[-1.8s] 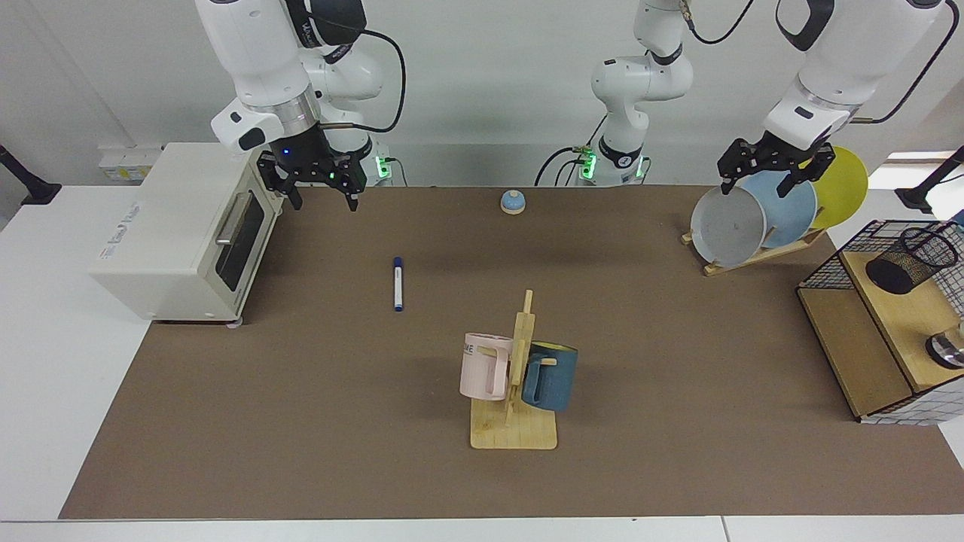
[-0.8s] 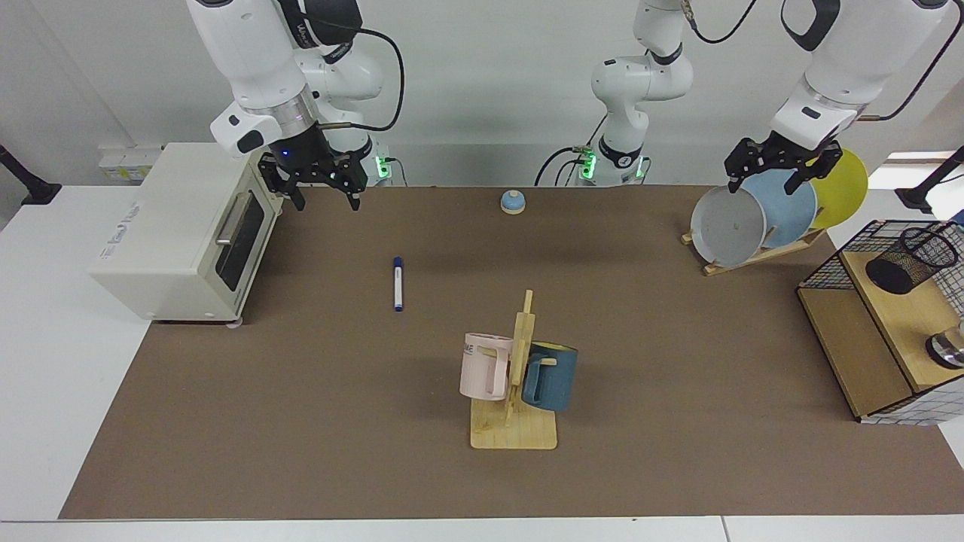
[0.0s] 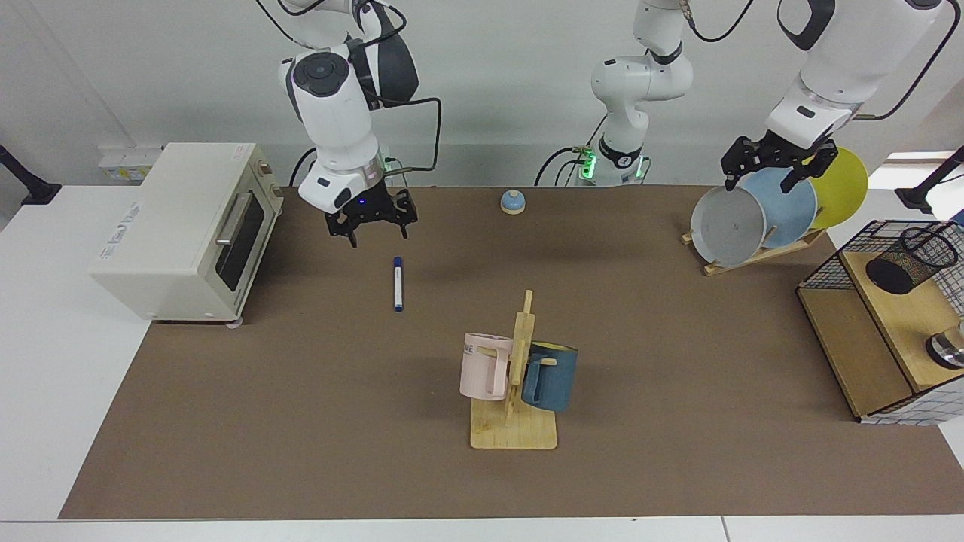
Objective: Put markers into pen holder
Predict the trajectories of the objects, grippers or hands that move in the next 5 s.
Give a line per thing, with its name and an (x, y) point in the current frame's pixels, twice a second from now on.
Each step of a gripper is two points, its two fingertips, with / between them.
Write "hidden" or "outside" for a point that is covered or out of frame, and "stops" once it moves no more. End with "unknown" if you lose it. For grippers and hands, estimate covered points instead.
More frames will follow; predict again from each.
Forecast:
white marker with blue cap: (398, 283) (398, 283) (398, 283) (398, 283) (398, 283) (398, 283) (395, 268) (418, 247) (462, 218) (499, 202) (519, 193)
robot's left gripper: (728, 187)/(780, 189) (728, 186)/(779, 188) (727, 185)/(778, 187) (726, 185)/(777, 187) (726, 185)/(777, 187) (726, 184)/(777, 186) (710, 184)/(761, 188) (667, 178)/(719, 190) (626, 162)/(666, 192) (580, 144)/(612, 180) (557, 135)/(585, 169)
robot's right gripper: (361, 265)/(405, 257) (366, 283)/(407, 279) (379, 293)/(417, 290) (376, 297)/(412, 296) (386, 300)/(405, 300) (392, 300)/(399, 301) (390, 283)/(397, 284) (408, 264)/(416, 267) (455, 236)/(462, 239) (490, 215)/(495, 219) (513, 206)/(518, 211)

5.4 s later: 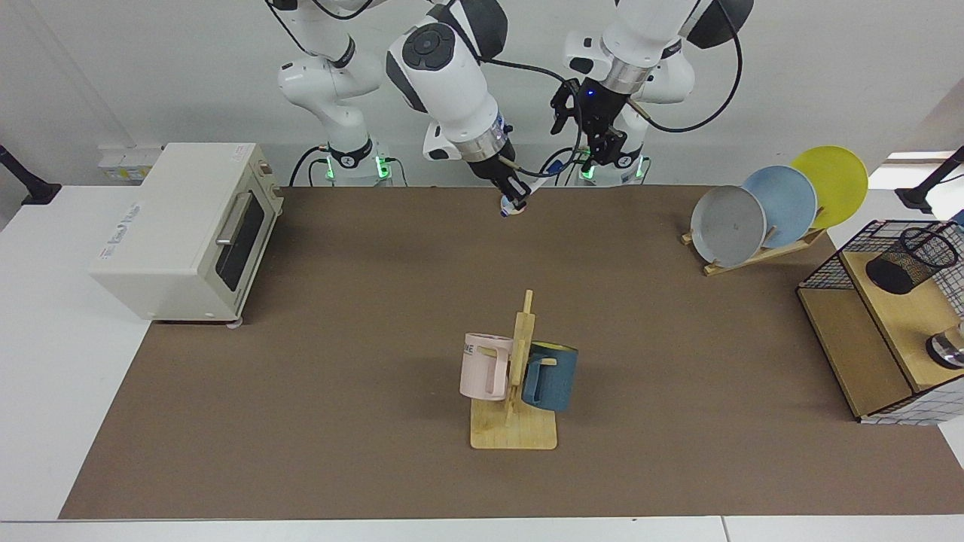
white marker with blue cap: (532, 188) (538, 182) (543, 178) (546, 172) (549, 166) (550, 164) (551, 163) (551, 163) (556, 164) (622, 178) (674, 185)
robot's left gripper: (554, 132)/(582, 166) (554, 135)/(581, 167) (556, 139)/(578, 166) (559, 146)/(573, 163) (560, 147)/(572, 162) (561, 150)/(570, 160) (565, 154)/(567, 157) (566, 154)/(569, 158) (595, 163)/(598, 166) (649, 173)/(652, 175) (728, 173)/(731, 175)
robot's right gripper: (522, 201)/(527, 205) (530, 195)/(535, 199) (530, 190)/(535, 194) (534, 181)/(539, 185) (534, 180)/(539, 185) (536, 179)/(541, 183) (535, 177)/(543, 184) (511, 167)/(542, 188) (412, 200)/(450, 213) (320, 231)/(371, 234) (272, 237)/(324, 241)

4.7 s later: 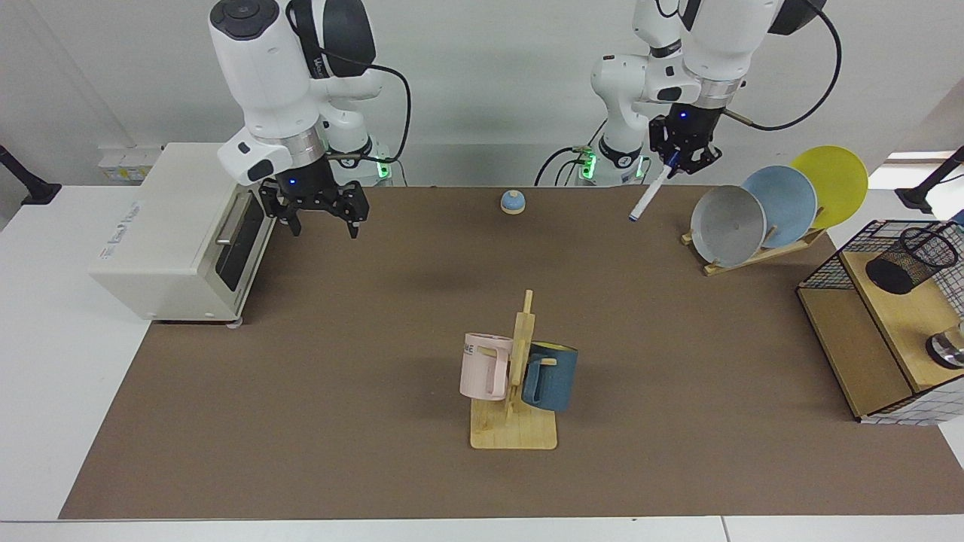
white marker with blue cap: (657, 185) (693, 185) (838, 170) (903, 176) (929, 188) (935, 226) (937, 241) (933, 242) (928, 258) stops
robot's left gripper: (676, 175)/(679, 178) (776, 168)/(780, 171) (871, 153)/(875, 156) (952, 161)/(955, 164) outside outside outside outside outside (879, 194)/(926, 224) (806, 205)/(863, 224)
robot's right gripper: (294, 235)/(347, 238) (266, 238)/(318, 242) (265, 238)/(316, 243) (259, 236)/(310, 242) (256, 235)/(306, 242) (255, 235)/(305, 242) (254, 235)/(304, 242) (250, 235)/(300, 242) (251, 235)/(301, 242) (253, 229)/(302, 236) (243, 198)/(295, 205)

